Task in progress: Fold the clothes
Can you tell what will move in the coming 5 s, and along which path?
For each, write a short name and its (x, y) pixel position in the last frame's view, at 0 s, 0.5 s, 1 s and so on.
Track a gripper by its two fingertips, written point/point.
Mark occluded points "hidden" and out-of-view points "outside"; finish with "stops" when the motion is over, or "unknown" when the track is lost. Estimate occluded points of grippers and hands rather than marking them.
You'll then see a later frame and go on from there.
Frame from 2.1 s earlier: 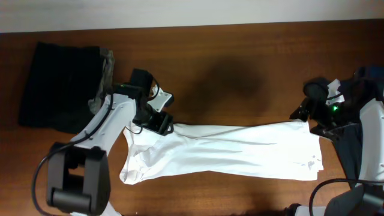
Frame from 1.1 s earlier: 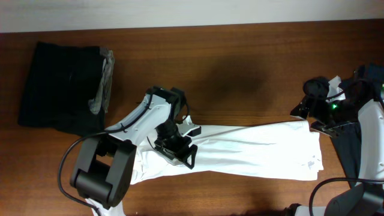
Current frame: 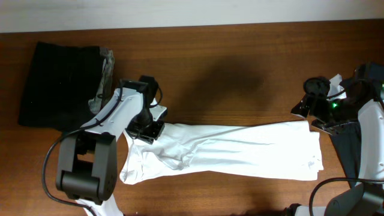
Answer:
white T-shirt with green print: (221, 151) (221, 152) (220, 152) (220, 151) (218, 149) (216, 148) (214, 147) (214, 146) (214, 146) (201, 144) (195, 143)
robot's left gripper: (152, 143)/(152, 143) (161, 174)/(161, 174) (124, 131)/(132, 130) (133, 138)/(139, 136) (136, 123)/(136, 123) (134, 115)/(134, 115) (131, 112)/(132, 111) (129, 124)/(142, 123) (136, 133)/(137, 133) (117, 133)/(117, 133) (116, 133)/(116, 133)
robot's right gripper: (293, 111)/(312, 122) (293, 111)/(312, 122) (303, 106)/(324, 120) (310, 114)/(329, 130) (308, 115)/(327, 131) (308, 115)/(327, 131) (308, 115)/(328, 130) (302, 126)/(322, 139) (294, 128)/(316, 143) (277, 137)/(292, 142) (285, 134)/(298, 138)

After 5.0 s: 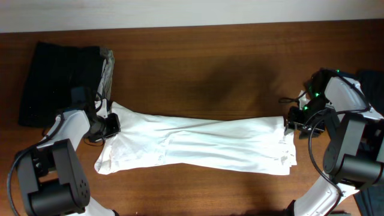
white T-shirt with green print: (195, 143) (195, 143) (194, 143) (192, 143) (191, 143) (192, 143) (210, 137) (210, 133) (199, 136) stops
robot's left gripper: (116, 133)/(116, 133) (116, 133)/(116, 133) (111, 133)/(121, 129) (108, 119)/(123, 114) (105, 115)/(121, 111) (103, 115)/(120, 111) (103, 115)/(120, 111) (103, 117)/(121, 113) stops
robot's right gripper: (285, 134)/(299, 138) (283, 145)/(284, 145) (299, 138)/(320, 150) (275, 142)/(284, 150) (287, 130)/(301, 140) (270, 143)/(283, 152) (295, 124)/(296, 124) (248, 106)/(249, 106) (220, 126)/(221, 126) (234, 108)/(240, 110) (201, 125)/(201, 125)

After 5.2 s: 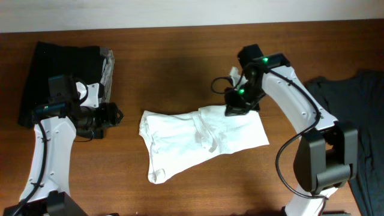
white T-shirt with green print: (201, 136) (203, 136) (205, 136) (161, 129) (162, 126) (166, 126) (163, 129) (159, 131) (176, 124) (194, 108) (205, 94)
robot's left gripper: (103, 120)/(122, 116) (117, 143)/(137, 137) (155, 143)/(168, 140) (134, 134)/(134, 134) (163, 115)/(164, 116) (135, 112)/(152, 113) (137, 156)/(137, 156) (123, 104)/(139, 104) (122, 102)/(141, 101) (147, 106)/(154, 108) (149, 103)/(160, 106)
robot's right gripper: (226, 116)/(227, 116) (204, 125)/(204, 125) (240, 108)/(240, 108) (249, 106)/(249, 106) (256, 104)/(256, 104) (236, 106)/(241, 107) (191, 127)/(192, 127) (172, 147)/(186, 144) (211, 119)/(220, 119) (191, 151)/(195, 152) (208, 114)/(221, 123)

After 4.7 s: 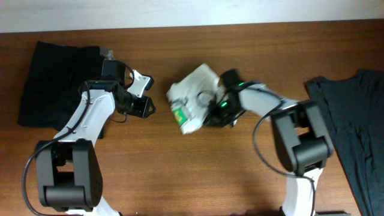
white T-shirt with green print: (200, 101) (208, 91) (216, 96) (222, 101) (214, 103) (207, 103) (202, 103) (206, 105) (210, 105) (209, 105) (201, 105)
robot's left gripper: (147, 108)/(155, 110) (149, 105)/(160, 108) (149, 106)/(161, 109) (195, 109)/(206, 116) (190, 115)/(190, 115) (186, 118)/(186, 118) (173, 116)/(174, 116) (173, 118)/(174, 118) (186, 120)/(187, 120) (171, 120)/(175, 119) (170, 115)/(178, 113)
robot's right gripper: (204, 124)/(205, 125) (194, 106)/(213, 119) (229, 122)/(229, 122) (242, 114)/(256, 118) (232, 121)/(244, 125) (235, 132)/(238, 133) (213, 125)/(219, 126) (232, 121)/(241, 123) (226, 132)/(228, 132) (245, 124)/(255, 125) (206, 108)/(208, 108)

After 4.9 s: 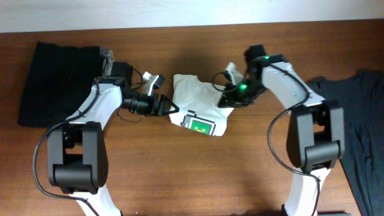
white T-shirt with green print: (201, 105) (201, 105) (200, 102) (198, 99) (93, 71) (75, 74) (73, 78) stops
robot's left gripper: (169, 111)/(179, 110) (176, 134)/(189, 129) (185, 121)/(195, 110) (182, 105)/(183, 104) (70, 60)/(71, 59) outside/(17, 86) (64, 108)/(107, 118) (62, 108)/(105, 118) (61, 108)/(105, 118) (61, 108)/(105, 118) (64, 109)/(108, 120)
robot's right gripper: (217, 106)/(220, 106) (204, 114)/(206, 114) (200, 118)/(200, 118) (212, 120)/(213, 120) (232, 95)/(233, 95) (234, 98)/(235, 98) (254, 89)/(288, 75) (257, 89)/(292, 71) (254, 138)/(284, 121) (252, 141)/(281, 129) (252, 141)/(281, 129)

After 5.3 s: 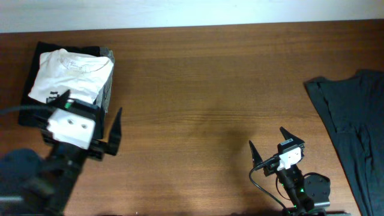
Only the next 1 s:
robot's left gripper: (70, 91)/(117, 107) (108, 136)/(142, 148) (115, 134)/(146, 144)

